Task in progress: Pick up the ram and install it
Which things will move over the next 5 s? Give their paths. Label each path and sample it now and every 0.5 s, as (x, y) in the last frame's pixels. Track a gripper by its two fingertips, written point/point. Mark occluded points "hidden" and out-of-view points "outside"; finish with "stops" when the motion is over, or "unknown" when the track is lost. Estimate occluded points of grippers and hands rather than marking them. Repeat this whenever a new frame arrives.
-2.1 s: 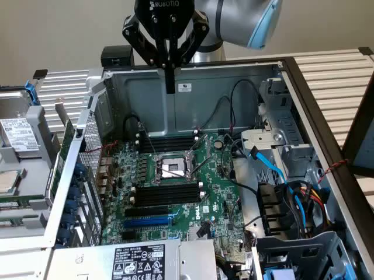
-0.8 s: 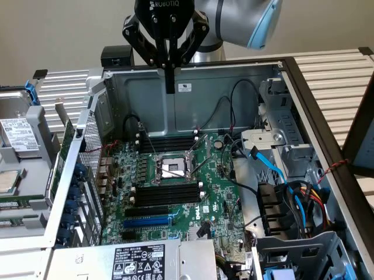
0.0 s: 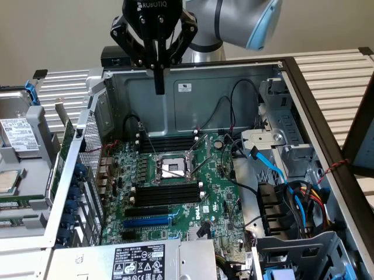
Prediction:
black Robotiq gripper: (158, 94)/(162, 94) (147, 95)/(151, 95) (135, 96)/(140, 95) (124, 96)/(129, 96) (113, 97)/(117, 97) (101, 98)/(106, 98) (89, 99)/(94, 99) (76, 100)/(81, 100) (63, 101)/(68, 101) (53, 102)/(58, 101) outside

